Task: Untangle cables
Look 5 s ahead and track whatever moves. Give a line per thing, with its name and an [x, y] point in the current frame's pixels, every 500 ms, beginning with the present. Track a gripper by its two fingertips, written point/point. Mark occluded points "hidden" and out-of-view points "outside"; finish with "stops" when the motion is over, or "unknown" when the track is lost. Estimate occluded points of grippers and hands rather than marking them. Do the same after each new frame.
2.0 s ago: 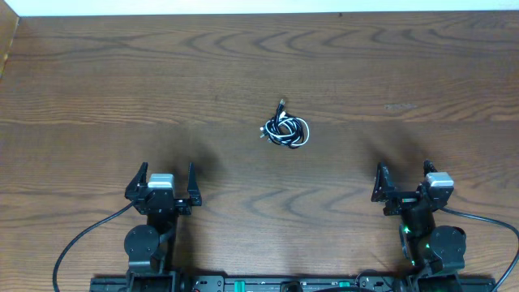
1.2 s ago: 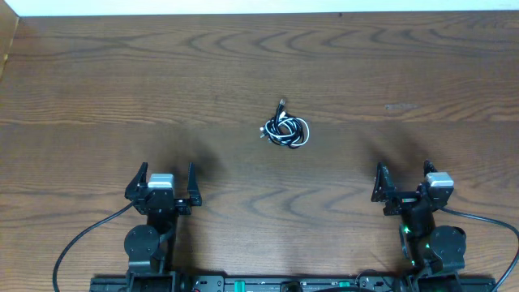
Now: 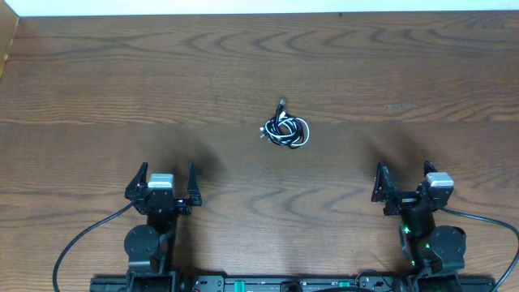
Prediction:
robot's left gripper: [147, 165]/[190, 166] [147, 165]/[190, 166] [147, 165]/[190, 166] [147, 165]/[190, 166] [147, 165]/[190, 165] [152, 169]/[193, 169] [151, 156]/[192, 157] [159, 139]/[200, 142] [165, 148]/[203, 148] [165, 162]/[204, 162] [181, 134]/[217, 132]
robot's right gripper: [380, 164]/[423, 163] [380, 164]/[423, 163] [380, 164]/[423, 163] [380, 164]/[423, 163] [381, 163]/[423, 162] [388, 158]/[432, 157] [384, 159]/[427, 161] [378, 152]/[420, 155] [367, 136]/[407, 137] [357, 118]/[396, 118] [338, 117]/[369, 114]

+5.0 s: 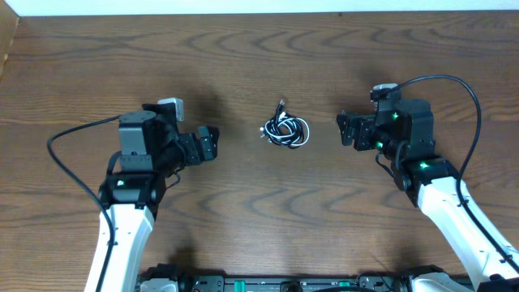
black cable: [284, 128] [284, 128] [284, 128] [284, 128] [288, 142] [297, 158] [292, 151] [283, 137] [277, 151] [268, 151] [260, 152]
white cable: [286, 131] [286, 131] [286, 131] [286, 131] [290, 146] [300, 163] [294, 156] [285, 144] [273, 155] [265, 152] [259, 154]
robot's left gripper: [181, 134]/[217, 132] [219, 121]/[255, 121] [247, 123]/[275, 117] [267, 135]/[285, 131] [269, 147]/[271, 147] [283, 154]/[284, 154] [293, 153]/[294, 153] [294, 129]/[295, 129] [282, 138]/[284, 138] [252, 148]/[275, 150] [235, 148]/[257, 150]
robot's right gripper: [338, 117]/[369, 114] [345, 114]/[377, 118] [348, 115]/[381, 121] [348, 115]/[381, 121] [348, 115]/[381, 121] [335, 129]/[366, 133] [309, 151]/[338, 151] [303, 149]/[333, 147] [297, 145]/[326, 142] stops

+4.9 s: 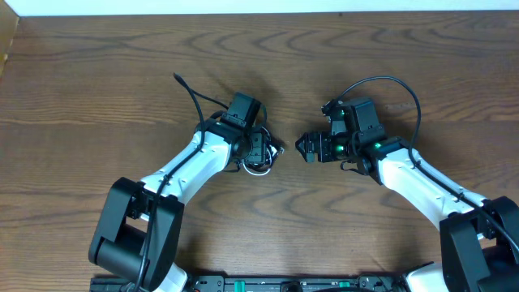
black cable: [260, 152] [259, 152] [275, 150] [289, 151] [305, 150] [310, 145] [293, 136] [289, 141] [286, 146] [279, 151] [284, 158]
white cable: [259, 154] [259, 154] [272, 149] [284, 150] [295, 148] [296, 142] [283, 133] [285, 139] [287, 146] [280, 147] [284, 155]
robot's left gripper: [235, 150]/[259, 152] [240, 151]/[251, 152] [262, 145]/[264, 145] [277, 146]/[279, 146] [283, 141]/[284, 141] [244, 133]/[246, 133] [249, 138]/[261, 136] [276, 139]/[288, 140] [282, 146]/[283, 146] [271, 148]/[272, 148] [283, 158]/[284, 158]
robot's right gripper: [297, 145]/[326, 142] [297, 144]/[326, 142] [295, 146]/[326, 142] [291, 147]/[309, 140] [305, 149]/[305, 149] [333, 148]/[333, 148] [303, 136]/[303, 136] [295, 141]/[295, 141] [305, 151]/[310, 151] [319, 140]/[340, 140] [291, 148]/[304, 141]

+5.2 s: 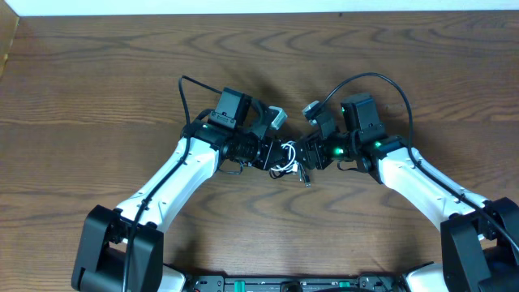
black cable: [286, 160] [289, 159] [294, 155] [297, 153] [297, 152] [302, 150] [306, 150] [304, 152] [301, 153] [304, 154] [295, 154]
white cable: [285, 158] [289, 155] [291, 152] [294, 149] [293, 148] [295, 145] [298, 145] [296, 146] [295, 148] [302, 147] [296, 147]
robot's left gripper: [285, 157]/[286, 158] [284, 153]/[285, 154] [290, 144]/[291, 144] [283, 141]/[285, 141] [265, 146]/[280, 149] [250, 146]/[271, 149] [252, 144]/[274, 148] [257, 139]/[278, 143] [271, 142]/[272, 142] [258, 148]/[259, 148] [258, 142]/[271, 144]
robot's right gripper: [286, 153]/[298, 145] [294, 154]/[294, 154] [299, 149]/[299, 149] [309, 150]/[309, 150] [305, 149]/[305, 149] [314, 150]/[314, 150] [320, 152]/[320, 152] [293, 146]/[293, 146] [301, 150]/[301, 150] [329, 147]/[329, 147] [295, 149]/[295, 149]

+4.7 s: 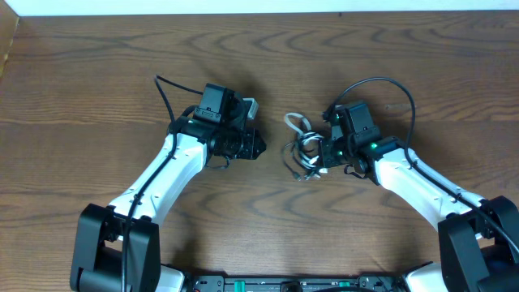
black cable: [306, 153] [285, 155] [281, 155] [282, 155] [286, 153] [293, 149] [301, 144] [280, 140] [258, 140] [247, 148] [237, 155]
white cable: [308, 145] [285, 148] [281, 149] [282, 150] [290, 150] [309, 150] [327, 149] [345, 149] [341, 152] [339, 152] [318, 150]
robot's left gripper: [253, 146]/[264, 147] [259, 142]/[272, 144] [255, 149]/[268, 151] [257, 147]/[270, 149] [268, 155]/[269, 155] [266, 155]/[267, 155] [242, 140]/[243, 140] [190, 123]/[192, 122] [138, 125]/[140, 124] [96, 145]/[97, 143] [84, 160]/[85, 159]
robot's right gripper: [319, 149]/[319, 149] [290, 151]/[290, 151] [289, 148]/[289, 148] [288, 149]/[288, 149] [288, 149]/[288, 149] [330, 158]/[330, 158] [367, 154]/[367, 154] [385, 155]/[385, 155] [385, 155]/[385, 155] [385, 155]/[385, 155] [382, 146]/[382, 146]

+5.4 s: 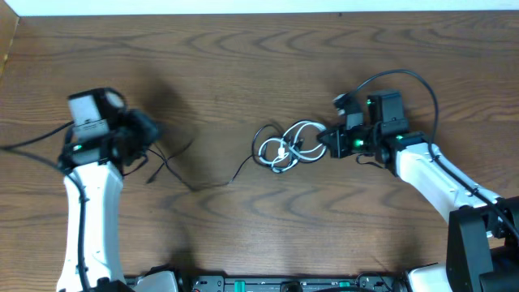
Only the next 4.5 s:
black cable: [229, 161] [230, 163] [232, 165] [234, 166] [236, 167] [238, 167] [240, 165] [242, 165] [241, 170] [241, 176]
white cable: [291, 146] [285, 144] [279, 143] [274, 141] [276, 138] [278, 136] [278, 135] [278, 137] [279, 148] [281, 159]
robot's left gripper: [146, 133]/[153, 126] [212, 140]/[229, 133] [229, 140]/[249, 135] [245, 138]/[264, 133] [255, 143]/[275, 139] [255, 141]/[274, 138] [256, 137]/[276, 129] [261, 138]/[275, 123] [271, 138]/[272, 137] [239, 162]/[241, 161]
robot's right gripper: [319, 137]/[319, 137] [296, 140]/[296, 140] [286, 135]/[286, 135] [284, 130]/[284, 130] [282, 127]/[282, 127] [282, 130]/[282, 130] [281, 127]/[281, 127] [279, 129]/[279, 129] [279, 129]/[279, 129] [323, 143]/[323, 143]

